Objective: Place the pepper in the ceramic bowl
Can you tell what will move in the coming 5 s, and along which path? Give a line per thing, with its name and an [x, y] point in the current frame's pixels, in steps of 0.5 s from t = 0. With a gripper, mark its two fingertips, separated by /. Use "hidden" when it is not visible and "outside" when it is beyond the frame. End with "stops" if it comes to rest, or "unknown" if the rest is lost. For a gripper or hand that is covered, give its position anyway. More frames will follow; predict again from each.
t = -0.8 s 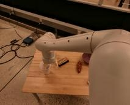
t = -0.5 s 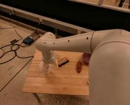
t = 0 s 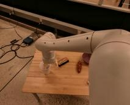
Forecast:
red pepper: [79, 67] [79, 67] [79, 67] [79, 67] [79, 67] [79, 67] [79, 67] [79, 67] [79, 67] [78, 66] [77, 65]
robot's right gripper: [45, 69]/[58, 68] [45, 69]/[58, 68] [45, 69]/[58, 68] [45, 69]/[58, 68] [45, 69]/[58, 67] [56, 65]/[68, 64] [68, 64]/[78, 65] [72, 64]/[82, 65] [74, 65]/[84, 67] [75, 66]/[82, 68] [77, 64]/[77, 64]

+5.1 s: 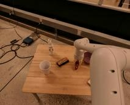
red pepper: [77, 65] [80, 60] [82, 57] [85, 57] [88, 56] hidden [86, 57] [88, 58] [89, 58] stops
robot's right gripper: [76, 63]/[77, 63] [79, 58]/[80, 58] [85, 57]/[86, 57] [90, 56]/[91, 56] [91, 55]/[92, 56] [85, 54]/[94, 56] [83, 55]/[95, 57] [83, 55]/[95, 58] [82, 53]/[94, 56] [76, 54]/[89, 57] [75, 54]/[88, 57]

